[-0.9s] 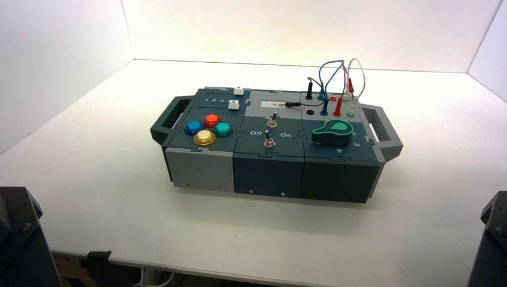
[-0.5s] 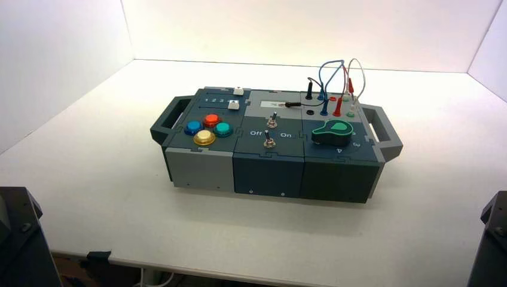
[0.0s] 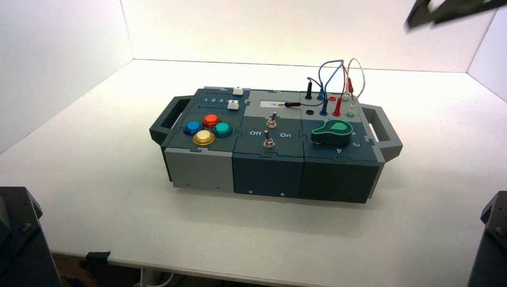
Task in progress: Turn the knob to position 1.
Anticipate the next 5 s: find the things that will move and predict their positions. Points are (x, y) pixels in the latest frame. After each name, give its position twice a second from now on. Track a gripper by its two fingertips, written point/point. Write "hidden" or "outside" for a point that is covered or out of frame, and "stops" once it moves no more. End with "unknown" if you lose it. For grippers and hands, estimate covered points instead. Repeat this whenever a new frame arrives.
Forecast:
robot's left gripper: outside outside/(109, 8) outside outside outside stops
robot's right gripper: (408, 21)/(465, 17) (385, 58)/(395, 56) (349, 108)/(357, 105) (322, 137)/(328, 134) (310, 146)/(310, 146) (308, 139)/(308, 139) (311, 136)/(312, 136) (307, 125)/(307, 125) (310, 121)/(310, 121) (315, 119)/(315, 118) (317, 118)/(317, 117)

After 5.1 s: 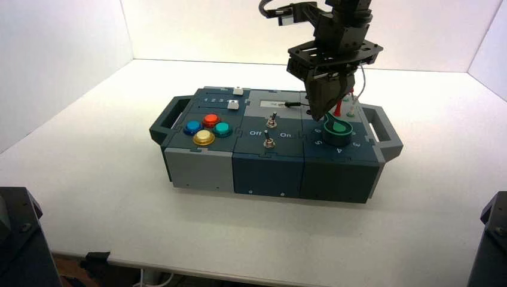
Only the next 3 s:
robot's left gripper: outside outside outside outside outside/(150, 4) outside/(150, 8) outside/(150, 14)
robot's right gripper: (317, 118)/(318, 118) (320, 118)/(320, 118) (319, 107)/(320, 107) (323, 55)/(323, 55) outside outside outside

